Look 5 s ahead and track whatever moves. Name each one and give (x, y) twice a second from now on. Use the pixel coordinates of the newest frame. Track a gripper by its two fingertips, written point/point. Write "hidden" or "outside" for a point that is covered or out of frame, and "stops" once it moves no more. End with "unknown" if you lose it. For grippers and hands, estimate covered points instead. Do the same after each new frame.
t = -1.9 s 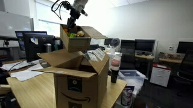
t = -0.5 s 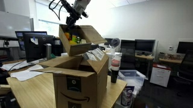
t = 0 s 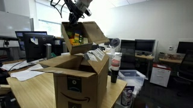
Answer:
small cardboard box with lid: (82, 37) (84, 35) (85, 34) (86, 34) (88, 33) (89, 33) (92, 32) (95, 32) (97, 33) (96, 32) (95, 30)
colorful toy blocks: (77, 39) (79, 39) (80, 38) (81, 38) (82, 39) (83, 39) (85, 39) (87, 40) stops
gripper: (69, 28)/(69, 27) (71, 27)/(71, 26) (72, 26)/(72, 25) (73, 25)/(72, 24) (74, 25)/(74, 24) (75, 24)/(75, 23) (77, 24)/(76, 22) (80, 25)/(79, 24) (81, 27)/(80, 26) (80, 27)/(79, 25) (78, 25)/(77, 24)

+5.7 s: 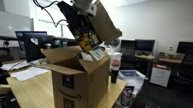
small cardboard box with lid: (93, 28) (92, 28) (92, 29) (91, 29) (90, 28) (90, 28) (90, 28) (89, 28) (88, 27) stops
gripper: (76, 25)/(75, 23) (75, 25)/(74, 24) (75, 24)/(74, 23) (75, 24)/(74, 22) (73, 23)/(72, 22) (73, 23)/(72, 22) (74, 21)/(73, 20) (74, 20)/(73, 18) (73, 20)/(72, 18) (73, 18)/(72, 17) (73, 15)/(72, 14)

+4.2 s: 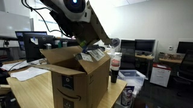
small cardboard box with lid: (88, 27) (88, 27) (88, 27) (89, 28) (88, 27) (85, 21) (79, 22) (73, 28) (71, 37) (65, 45) (56, 52)
gripper: (73, 19)/(72, 18) (73, 17)/(72, 16) (73, 15)/(73, 13) (74, 15)/(73, 14) (73, 16)/(72, 14) (70, 14)/(69, 13) (64, 18)/(63, 17) (59, 29)/(58, 28) (59, 39)/(58, 38) (56, 46)/(55, 46) (46, 51)/(45, 51)

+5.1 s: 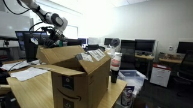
small cardboard box with lid: (54, 54) (56, 57) (55, 58) (52, 62) (51, 64) (51, 68) (52, 72) (53, 76) stops
gripper: (45, 52)/(45, 52) (49, 55)/(48, 55) (49, 57)/(49, 57) (46, 58)/(45, 58) (44, 61)/(44, 61) (45, 63)/(45, 63) (45, 68)/(45, 68) (46, 69)/(46, 69) (48, 69)/(47, 68) (50, 66)/(46, 64) (52, 54)/(46, 53)

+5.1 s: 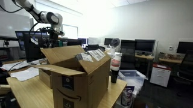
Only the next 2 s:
gripper: (54, 51)/(47, 50) (59, 41)/(51, 40) (61, 36)/(52, 34) stops

